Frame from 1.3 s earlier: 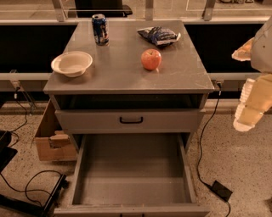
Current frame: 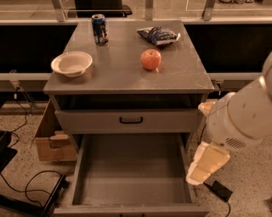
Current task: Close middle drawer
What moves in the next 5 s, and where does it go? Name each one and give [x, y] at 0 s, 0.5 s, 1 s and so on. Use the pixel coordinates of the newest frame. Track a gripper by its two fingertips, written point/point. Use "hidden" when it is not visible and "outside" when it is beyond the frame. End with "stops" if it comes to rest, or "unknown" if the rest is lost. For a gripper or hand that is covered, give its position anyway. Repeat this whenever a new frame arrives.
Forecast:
gray drawer with black handle: [132, 178] [132, 178] [132, 178] [132, 178] [132, 178] [132, 178] [132, 178] [132, 178] [132, 178] [132, 177] [132, 172]
robot gripper: [199, 107]/[190, 181] [179, 138]/[167, 206] [170, 160]/[160, 215] [168, 163]/[158, 215] [159, 177]/[153, 215] [161, 192]/[157, 215] [164, 208]/[161, 215] [163, 209]/[161, 215] [160, 210]/[159, 215] [157, 209]/[156, 215] [156, 204]/[154, 215]

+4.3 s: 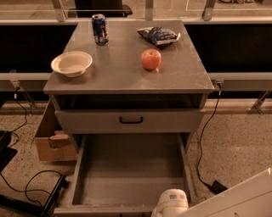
gray drawer with black handle: [132, 178] [132, 174] [132, 169] [132, 164] [132, 157] [132, 150] [132, 147] [132, 145] stops
robot gripper: [158, 211]/[156, 215] [156, 206]/[155, 215] [154, 200]/[153, 215] [153, 192]/[152, 211] [152, 178]/[150, 197] [151, 164]/[149, 183] [152, 156]/[150, 174] [154, 151]/[152, 166] [156, 145]/[154, 158] [157, 149]/[155, 164] [161, 162]/[159, 181]

